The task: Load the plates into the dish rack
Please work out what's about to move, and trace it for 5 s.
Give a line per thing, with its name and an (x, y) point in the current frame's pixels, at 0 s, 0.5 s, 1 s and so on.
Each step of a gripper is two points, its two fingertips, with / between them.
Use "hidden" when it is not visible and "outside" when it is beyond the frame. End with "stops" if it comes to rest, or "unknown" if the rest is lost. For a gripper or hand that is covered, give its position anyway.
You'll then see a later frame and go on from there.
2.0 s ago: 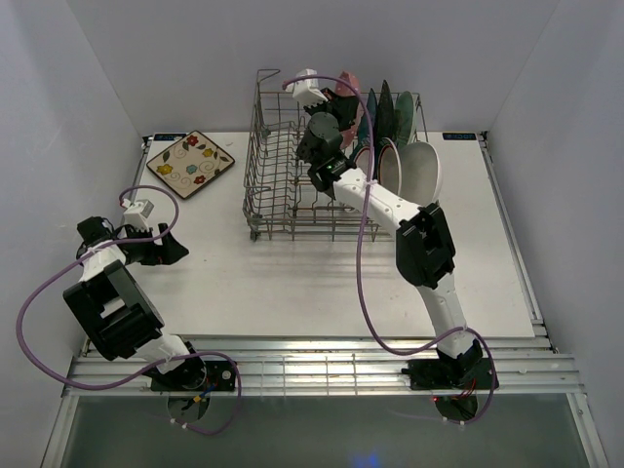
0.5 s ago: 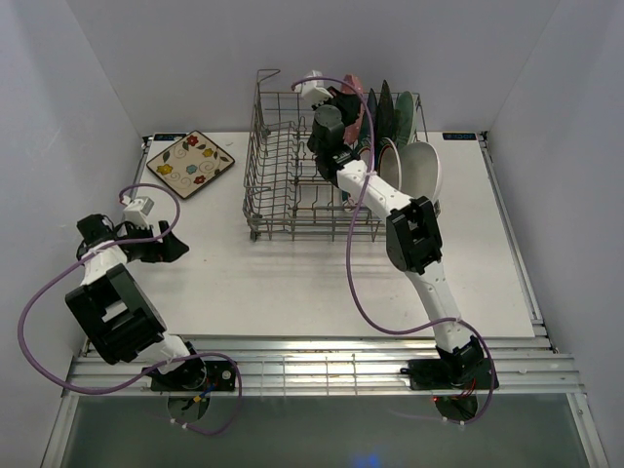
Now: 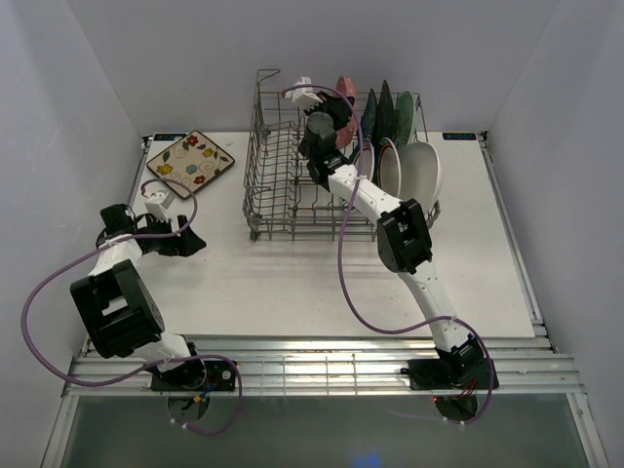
pink dotted plate: (345, 113) (346, 113) (346, 113) (344, 113) (344, 113) (346, 111) (348, 111) (348, 114) (346, 116) (344, 121) (341, 129)
robot's left gripper: (183, 240)/(204, 243) (201, 229)/(221, 232) (219, 221)/(238, 226) (231, 223)/(249, 228) stops
robot's right gripper: (351, 98)/(352, 98) (352, 100)/(353, 99) (354, 102)/(355, 102) (349, 104)/(350, 104) (351, 105)/(352, 105) (353, 102)/(353, 102) (356, 101)/(357, 101) (351, 103)/(352, 103) (351, 105)/(352, 105) (349, 108)/(350, 107) (345, 118)/(345, 118)

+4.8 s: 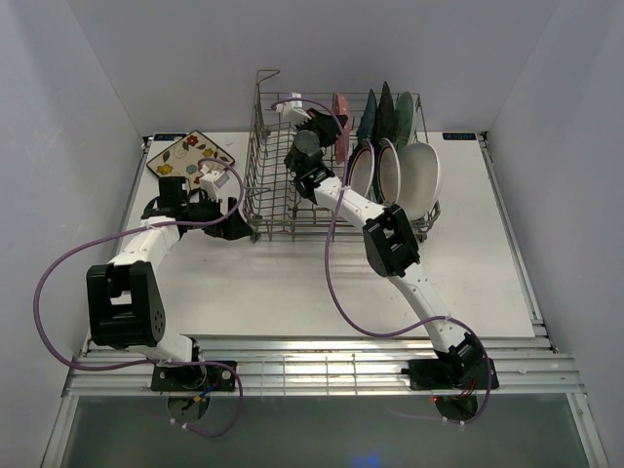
robot's right gripper: (344, 117)/(344, 117) (345, 119)/(346, 119) (345, 121)/(346, 121) (349, 123)/(350, 122) (352, 119)/(353, 119) (349, 117)/(350, 116) (337, 120)/(351, 114) (327, 111)/(342, 105) (321, 111)/(333, 107) (325, 155)/(325, 155) (331, 153)/(331, 153)

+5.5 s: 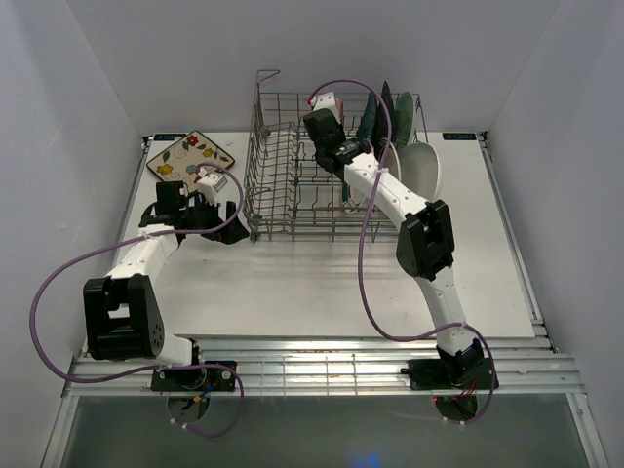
robot's left gripper: (227, 225)/(248, 233) (227, 225)/(248, 233) (222, 225)/(245, 235) (213, 226)/(237, 237) (182, 219)/(206, 221) (174, 217)/(189, 205) (169, 214)/(181, 193) (175, 213)/(182, 191) (176, 201)/(183, 180) (181, 193)/(187, 173) (183, 189)/(186, 178)
robot's right gripper: (338, 146)/(338, 146) (343, 140)/(343, 140) (335, 146)/(350, 143) (335, 179)/(369, 172) (336, 201)/(370, 192) (344, 214)/(378, 203) (349, 217)/(382, 206) stops

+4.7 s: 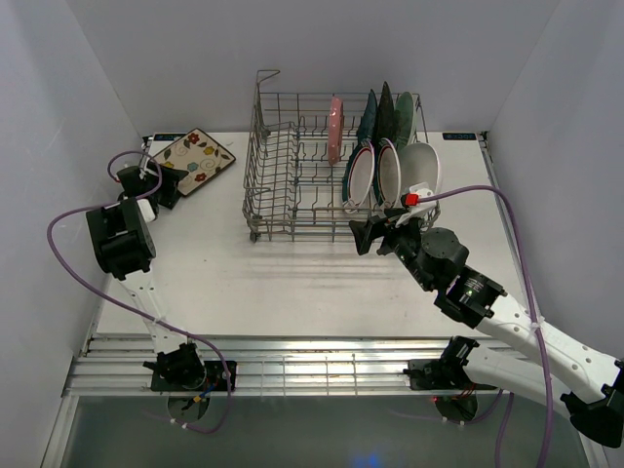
square floral plate: (191, 162) (193, 161) (194, 160) (194, 166) (192, 179) (186, 189) (184, 191) (185, 195) (188, 199) (191, 204) (191, 213)
robot's left gripper: (181, 192)/(187, 173) (184, 188)/(186, 182) (186, 188)/(187, 187) (181, 186)/(181, 185) (174, 199)/(175, 197) (164, 210)/(165, 208) (163, 212)/(163, 210) (163, 217)/(164, 216) (165, 219)/(166, 218) stops
robot's right gripper: (351, 221)/(383, 209) (350, 221)/(381, 210) (353, 223)/(385, 212) (350, 226)/(381, 215) (347, 231)/(376, 218) (344, 233)/(373, 220) (342, 235)/(371, 221) (342, 236)/(370, 221) (340, 237)/(368, 222) (335, 241)/(362, 226) (325, 247)/(350, 230)

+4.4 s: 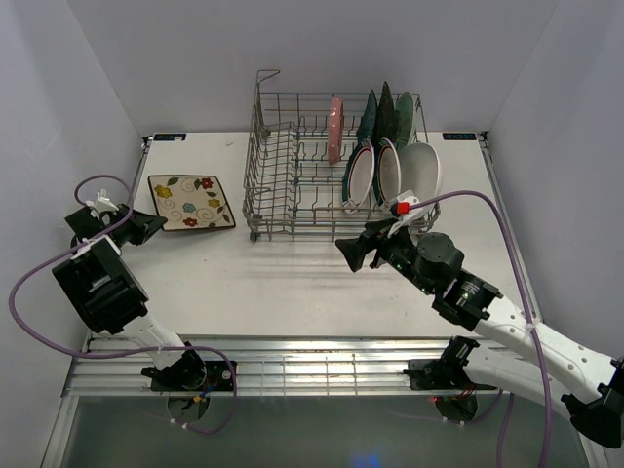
square floral plate: (191, 203) (191, 212) (192, 221) (192, 230) (194, 236) (196, 243) (195, 246) (193, 249) (188, 249) stops
robot's left gripper: (165, 219)/(165, 218) (163, 221)/(163, 220) (164, 233)/(164, 232) (157, 246)/(157, 245) (158, 257)/(159, 256) (163, 269)/(164, 269) (159, 271)/(161, 270) (159, 281)/(161, 281) (153, 277)/(154, 277) stops
robot's right gripper: (336, 240)/(363, 225) (326, 246)/(351, 230) (300, 265)/(320, 246) (274, 282)/(293, 270) (253, 291)/(272, 286) (242, 287)/(261, 284) (239, 285)/(259, 282) (231, 284)/(252, 281) (228, 283)/(249, 279) (221, 280)/(243, 277) (215, 275)/(237, 271)

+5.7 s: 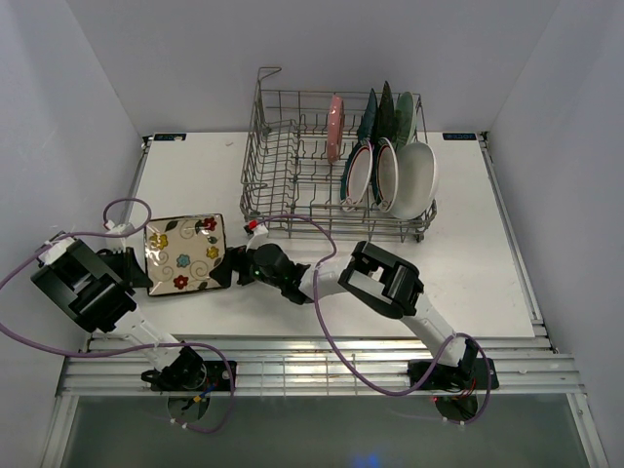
square floral plate: (187, 254) (192, 266) (196, 271) (199, 273) (205, 277) stops
robot's left gripper: (150, 283)/(152, 283) (153, 290)/(154, 290) (155, 293)/(156, 293) (157, 296)/(158, 296) (156, 291)/(162, 293) (154, 281)/(161, 282) (155, 277)/(161, 278) (147, 270)/(154, 270) (141, 266)/(141, 266) (158, 266)/(158, 266) (169, 268)/(169, 268)
robot's right gripper: (211, 272)/(232, 265) (217, 275)/(231, 270) (229, 282)/(233, 281) (233, 285)/(235, 284) (239, 287)/(240, 287) (241, 288)/(243, 288) (241, 289)/(244, 289) (235, 287)/(246, 287) (233, 286)/(246, 285) stops

